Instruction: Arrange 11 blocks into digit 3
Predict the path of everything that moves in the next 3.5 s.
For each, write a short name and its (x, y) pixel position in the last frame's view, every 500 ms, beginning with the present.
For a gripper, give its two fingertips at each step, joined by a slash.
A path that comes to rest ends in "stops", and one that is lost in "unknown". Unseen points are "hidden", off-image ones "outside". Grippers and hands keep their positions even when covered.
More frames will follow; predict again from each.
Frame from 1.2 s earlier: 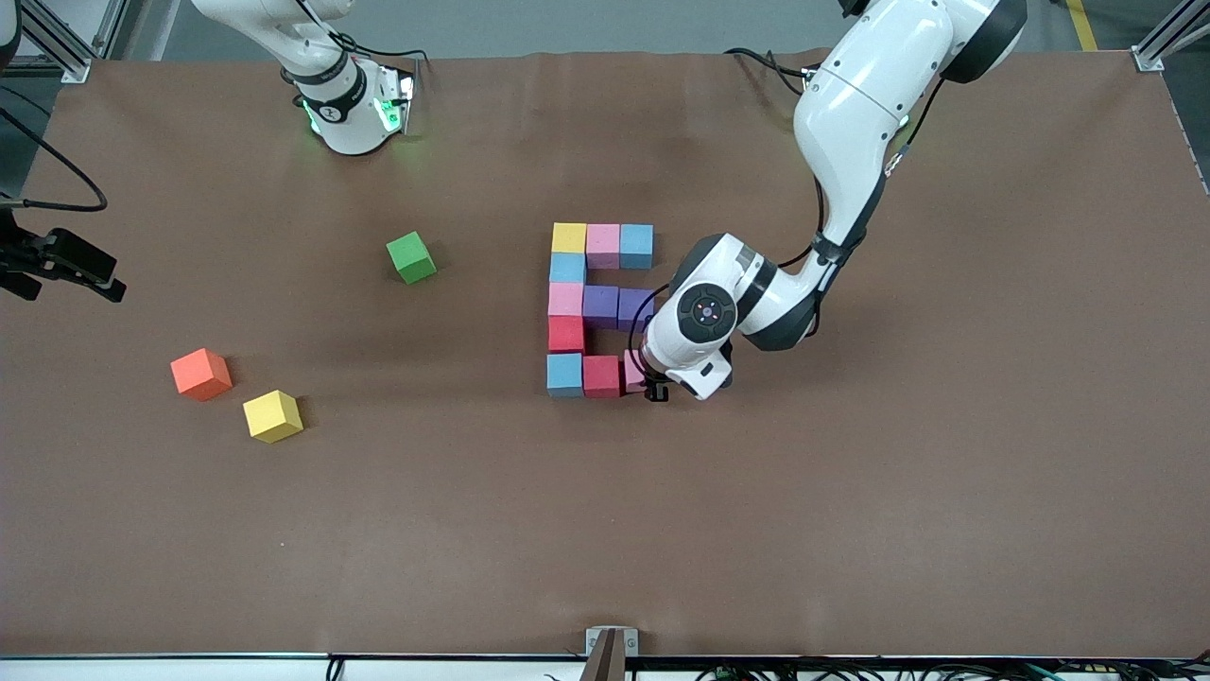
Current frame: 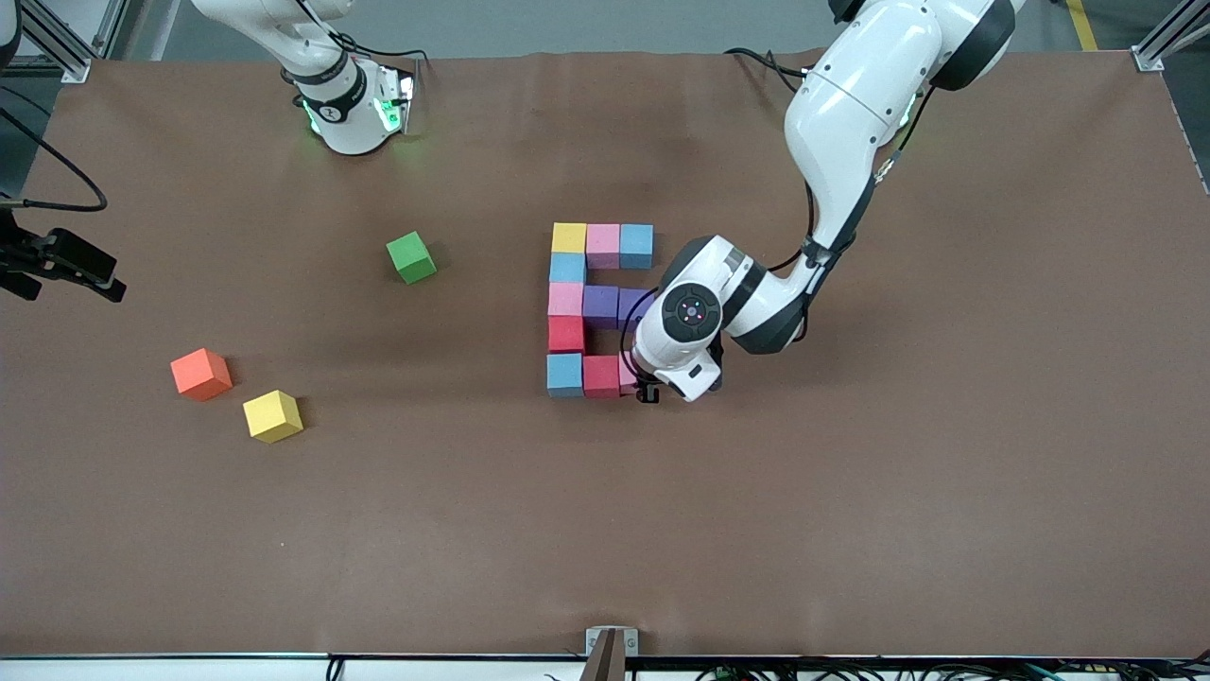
robot's left gripper: (639, 385)/(639, 358) (641, 402)/(642, 353) (650, 391)/(667, 338) (797, 377)/(837, 327) (928, 326)/(993, 293) (1013, 262)/(1091, 250) (991, 235)/(1069, 228) (992, 236)/(1071, 229)

